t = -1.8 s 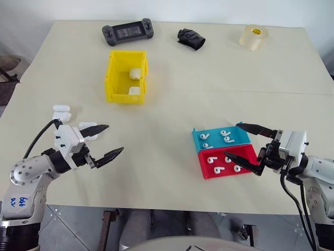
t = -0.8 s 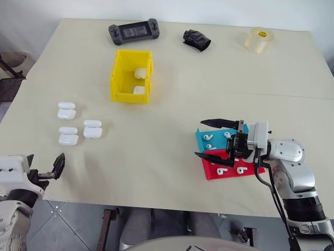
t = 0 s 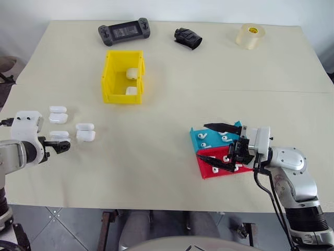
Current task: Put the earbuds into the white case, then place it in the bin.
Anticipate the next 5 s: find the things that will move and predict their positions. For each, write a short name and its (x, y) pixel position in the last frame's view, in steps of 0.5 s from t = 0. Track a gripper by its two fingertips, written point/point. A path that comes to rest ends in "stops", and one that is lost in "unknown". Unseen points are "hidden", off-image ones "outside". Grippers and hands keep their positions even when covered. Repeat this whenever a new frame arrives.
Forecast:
white earbud case: (60, 140) (59, 140) (57, 141) (52, 144) (97, 148) (154, 152) (186, 154) (198, 156) (199, 156) (197, 154) (197, 153)
white earbud: (237, 167) (236, 167) (235, 166) (235, 166) (237, 167) (240, 168) (243, 169) (243, 169) (243, 170) (243, 171) hidden
white earbud: (223, 132) (222, 132) (221, 132) (220, 132) (223, 133) (226, 133) (229, 134) stops
white earbud: (226, 139) (225, 139) (224, 138) (224, 138) (227, 139) (230, 140) (233, 141) stops
left gripper: (49, 144)/(70, 145) (49, 143)/(71, 144) (49, 143)/(70, 143) (44, 147)/(67, 148) (92, 146)/(108, 155) (154, 143)/(161, 163) (188, 142)/(191, 167) (199, 142)/(204, 171) (201, 140)/(206, 173) (198, 139)/(204, 172) (198, 138)/(204, 170)
right gripper: (204, 125)/(197, 155) (203, 125)/(195, 154) (202, 125)/(194, 154) (204, 124)/(196, 153) (232, 130)/(220, 158) (266, 137)/(250, 163) (262, 149)/(250, 178) (247, 158)/(244, 189) (244, 162)/(244, 190) (244, 165)/(243, 185) (242, 167)/(240, 182)

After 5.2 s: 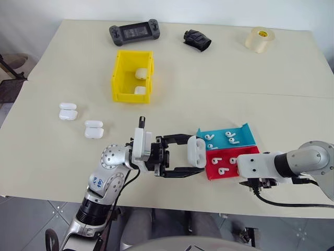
white earbud case: (197, 152) (197, 154) (191, 152) (186, 153) (196, 143) (195, 133) (195, 132) (195, 132) (196, 132) (193, 131) (183, 140)
white earbud: hidden hidden (232, 159) (224, 116) (201, 123) (201, 125) (204, 123) (200, 122) (202, 126) (198, 126) (186, 134)
left gripper: (198, 138)/(205, 169) (199, 139)/(205, 172) (193, 138)/(198, 170) (189, 138)/(193, 170) (197, 131)/(202, 161) (195, 123)/(202, 153) (196, 122)/(203, 151) (196, 122)/(203, 151) (196, 123)/(203, 152) (193, 122)/(199, 150) (183, 129)/(190, 156)
right gripper: (241, 167)/(239, 183) (241, 169)/(241, 175) (231, 157)/(232, 166) (223, 111)/(218, 120) (200, 117)/(195, 126) (201, 119)/(196, 128) (205, 117)/(198, 125) (201, 117)/(195, 125) (204, 118)/(196, 131) (221, 113)/(204, 141) (277, 142)/(258, 167)

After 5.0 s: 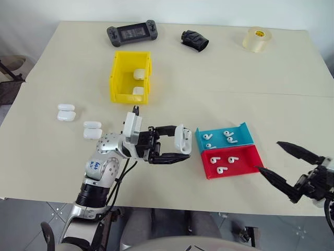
white earbud case: (183, 140) (182, 143) (187, 146) (188, 146) (188, 146) (188, 146) (187, 146) (185, 145) (190, 137) (195, 131) (194, 131)
white earbud: (186, 134) (185, 138) (190, 141) (191, 141) (192, 141) (192, 141) (190, 140) (189, 139) (194, 131) (200, 125) (199, 126)
white earbud: (228, 134) (230, 134) (230, 134) (230, 134) (230, 134) (230, 134) (230, 134) (226, 120) (214, 124) (202, 133) (198, 135)
white earbud: (232, 140) (233, 141) (233, 141) (234, 141) (235, 140) (236, 140) stops
left gripper: (183, 129)/(190, 156) (182, 133)/(189, 159) (187, 135)/(194, 163) (188, 135)/(195, 163) (189, 135)/(195, 163) (188, 135)/(195, 163) (188, 135)/(195, 163) (186, 133)/(192, 162) (191, 127)/(198, 155) (195, 122)/(202, 149) (194, 122)/(201, 150)
right gripper: (277, 142)/(258, 167) (262, 121)/(247, 146) (236, 118)/(230, 141) (233, 122)/(230, 141) (229, 125)/(228, 139) (229, 128)/(228, 138) (229, 130)/(229, 137) (224, 116)/(222, 124) (214, 121)/(209, 128) (204, 131)/(197, 138) (200, 132)/(194, 140)

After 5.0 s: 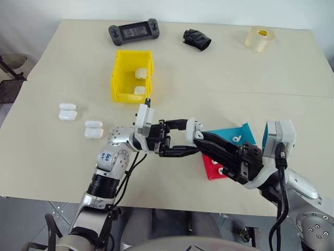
white earbud case: (194, 131) (194, 132) (196, 135) (199, 139) (198, 136) (182, 100) (129, 81) (131, 70) (135, 74) (132, 77) (130, 80)
left gripper: (194, 122)/(201, 150) (193, 122)/(200, 149) (196, 125)/(201, 150) (200, 128)/(202, 152) (198, 125)/(199, 147) (177, 92)/(188, 109) (121, 79)/(139, 84) (123, 69)/(141, 71) (126, 73)/(145, 75) (123, 73)/(145, 76) (118, 82)/(143, 90)
right gripper: (200, 132)/(194, 140) (203, 129)/(192, 151) (201, 131)/(193, 146) (199, 134)/(195, 141) (204, 138)/(202, 141) (227, 136)/(225, 139) (239, 119)/(232, 126) (245, 119)/(225, 144) (240, 115)/(219, 139) (236, 114)/(215, 139) (237, 116)/(217, 141)

